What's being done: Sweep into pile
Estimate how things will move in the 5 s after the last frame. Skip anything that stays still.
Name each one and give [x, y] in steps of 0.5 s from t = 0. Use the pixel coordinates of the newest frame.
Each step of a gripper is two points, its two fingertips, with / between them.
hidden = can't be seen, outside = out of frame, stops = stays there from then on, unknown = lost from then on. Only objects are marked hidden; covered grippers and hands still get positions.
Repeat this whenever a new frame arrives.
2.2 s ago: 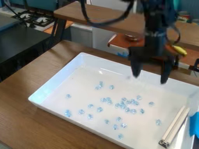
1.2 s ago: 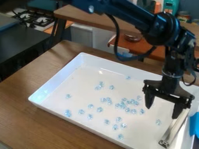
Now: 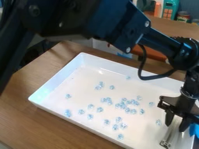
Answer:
silver metal bar: [174, 128] [159, 122] [144, 116] [126, 108] [106, 100] [87, 91] [85, 88] [111, 94] [137, 106] [140, 119] [132, 122]
small blue beads: [114, 106] [113, 106] [111, 106] [106, 103] [97, 98] [88, 94] [83, 91] stops
black robot gripper: [168, 126]/[181, 131] [154, 119]/[167, 124] [140, 112]/[152, 117] [124, 104]/[134, 109] [104, 95]/[113, 101] [85, 86]/[93, 92] [84, 83]/[92, 89] [109, 90]/[118, 95] [133, 102]/[145, 107] [136, 114]/[148, 119] [128, 117]/[140, 122]

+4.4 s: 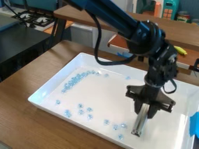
silver metal bar: [141, 118] [134, 121] [120, 119] [97, 108] [72, 98] [69, 93] [93, 96] [122, 100] [128, 96] [128, 92] [126, 89]
small blue beads: [83, 91] [83, 91] [83, 89] [82, 86] [77, 85] [75, 83] stops
black robot gripper: [137, 114]/[150, 119] [130, 117]/[141, 121] [117, 114]/[128, 119] [96, 103]/[105, 108] [72, 92]/[80, 99] [69, 88]/[77, 94] [91, 90]/[101, 96] [120, 95]/[130, 101] [125, 92]/[135, 97] [125, 88]/[134, 93] [123, 85]/[132, 90]

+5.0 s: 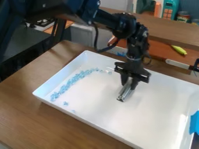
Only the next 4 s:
silver metal bar: [126, 89] [114, 84] [103, 79] [98, 79] [96, 83] [94, 89] [109, 97] [138, 105] [158, 114]
black robot gripper: [123, 85]/[132, 90] [111, 80]/[120, 84] [100, 76]/[108, 79] [94, 77]/[103, 78] [90, 81]/[101, 82] [88, 87]/[98, 88] [103, 93]/[114, 95] [132, 100]/[144, 102] [154, 108]/[171, 113]

